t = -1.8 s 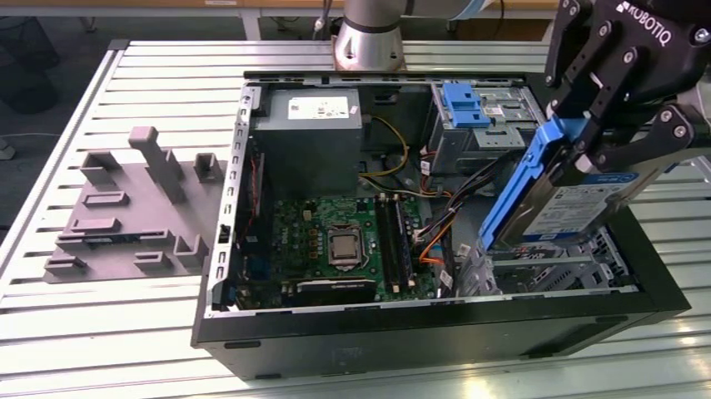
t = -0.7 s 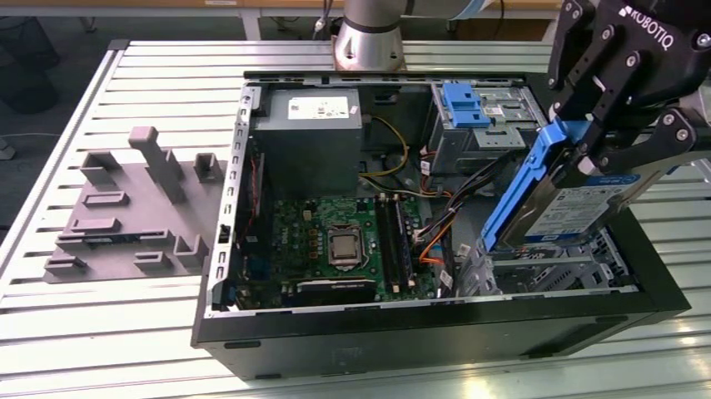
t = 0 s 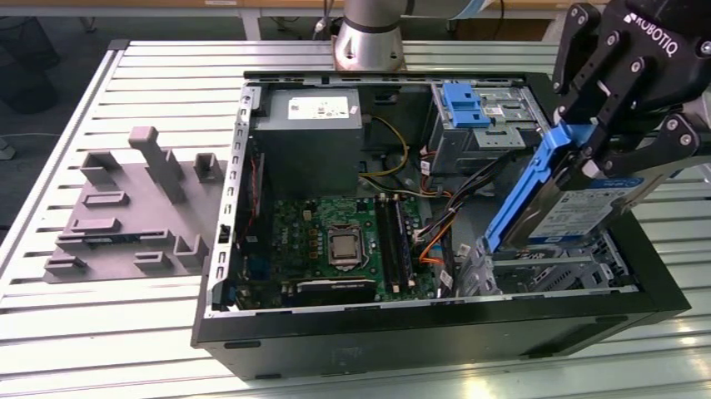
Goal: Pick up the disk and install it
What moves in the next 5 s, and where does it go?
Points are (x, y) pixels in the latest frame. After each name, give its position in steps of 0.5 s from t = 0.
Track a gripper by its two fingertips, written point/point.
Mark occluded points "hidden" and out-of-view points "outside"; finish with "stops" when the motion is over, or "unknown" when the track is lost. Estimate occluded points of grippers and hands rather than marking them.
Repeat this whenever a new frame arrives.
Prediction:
hard disk in blue caddy: (575, 190) (575, 192) (574, 194) (572, 196) (571, 198) (570, 201) (569, 202) (569, 202) (538, 244) (519, 269) (519, 269)
black Robotiq gripper: (569, 187)/(560, 172) (567, 190)/(559, 175) (566, 193)/(557, 177) (564, 195)/(555, 179) (562, 198)/(553, 182) (560, 201)/(551, 185) (559, 202)/(550, 186) (559, 202)/(550, 186) (561, 205)/(542, 172) (559, 207)/(536, 169) (550, 208)/(534, 181)

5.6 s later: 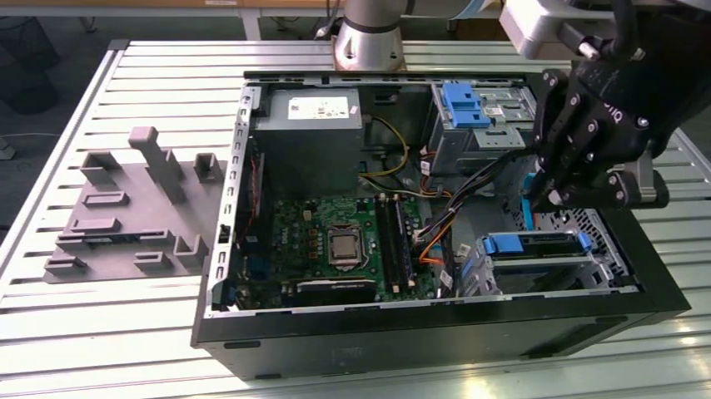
black Robotiq gripper: (539, 209)/(532, 196) (533, 213)/(529, 204) (529, 217)/(524, 209) (525, 222)/(521, 213) (523, 225)/(519, 216) (523, 226)/(518, 218) (522, 228)/(518, 219) (522, 228)/(518, 219) (522, 228)/(518, 219) (531, 228)/(527, 219) (538, 227)/(533, 219)

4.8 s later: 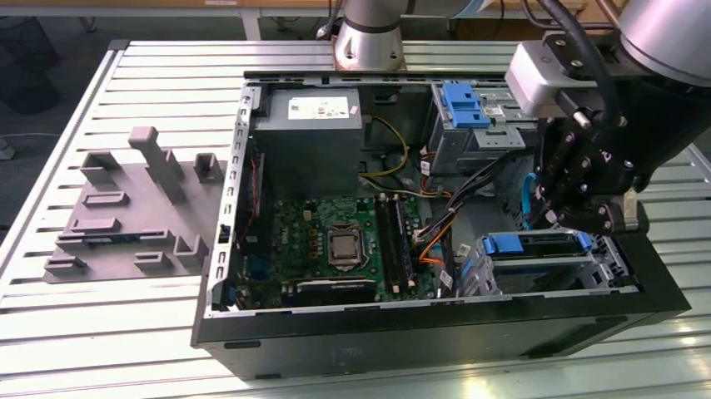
black Robotiq gripper: (537, 228)/(532, 219) (539, 226)/(535, 217) (542, 224)/(538, 215) (545, 222)/(540, 213) (548, 219)/(543, 211) (550, 215)/(545, 205) (553, 209)/(548, 199) (553, 209)/(548, 199) (554, 209)/(547, 197) stops

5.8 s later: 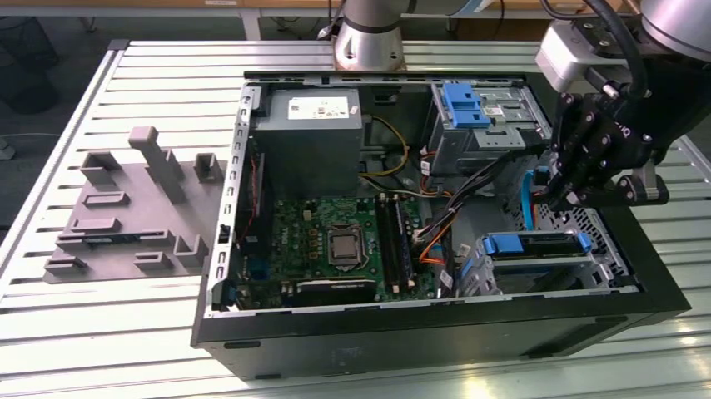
black Robotiq gripper: (555, 209)/(540, 190) (557, 209)/(543, 190) (558, 209)/(547, 190) (559, 208)/(549, 191) (558, 210)/(548, 192) (556, 211)/(546, 193) (555, 211)/(546, 194) (554, 214)/(545, 197) (553, 218)/(544, 201) (553, 222)/(544, 205) (552, 226)/(543, 209)

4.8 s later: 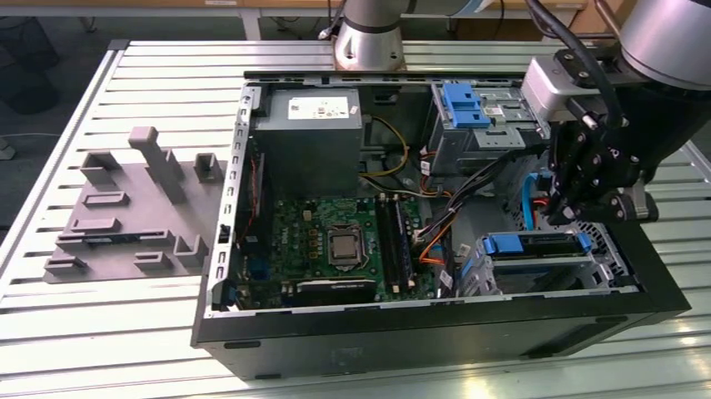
black Robotiq gripper: (552, 224)/(543, 207) (552, 229)/(543, 213) (551, 234)/(542, 218) stops

